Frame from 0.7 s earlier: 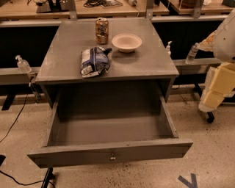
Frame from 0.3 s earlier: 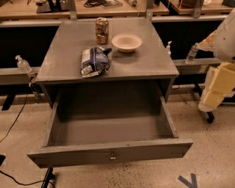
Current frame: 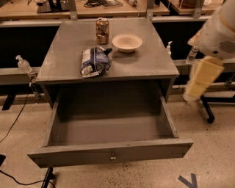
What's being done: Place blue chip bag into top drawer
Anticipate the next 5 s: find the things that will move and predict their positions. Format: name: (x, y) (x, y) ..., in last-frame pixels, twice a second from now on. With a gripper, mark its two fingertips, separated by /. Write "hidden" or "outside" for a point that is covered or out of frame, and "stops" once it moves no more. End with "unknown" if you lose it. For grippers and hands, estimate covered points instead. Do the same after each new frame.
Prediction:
robot gripper with yellow fingers: (189, 98)/(189, 43) (153, 75)/(163, 33) (128, 62)/(146, 30) (108, 56)/(135, 35) (95, 59)/(129, 47) (86, 68)/(120, 59) (90, 71)/(113, 63) (96, 70)/(110, 64) (98, 72)/(109, 66) (99, 73)/(106, 67) (99, 74)/(105, 68)

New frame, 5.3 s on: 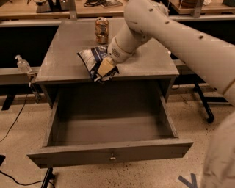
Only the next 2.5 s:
blue chip bag: (98, 64) (99, 74) (100, 93) (102, 108) (104, 114) (107, 120)
robot gripper with yellow fingers: (100, 75)/(106, 69) (104, 88)/(109, 81) (110, 107)/(112, 97) (114, 121)/(115, 105) (116, 127)/(115, 101) (117, 133)/(114, 97)

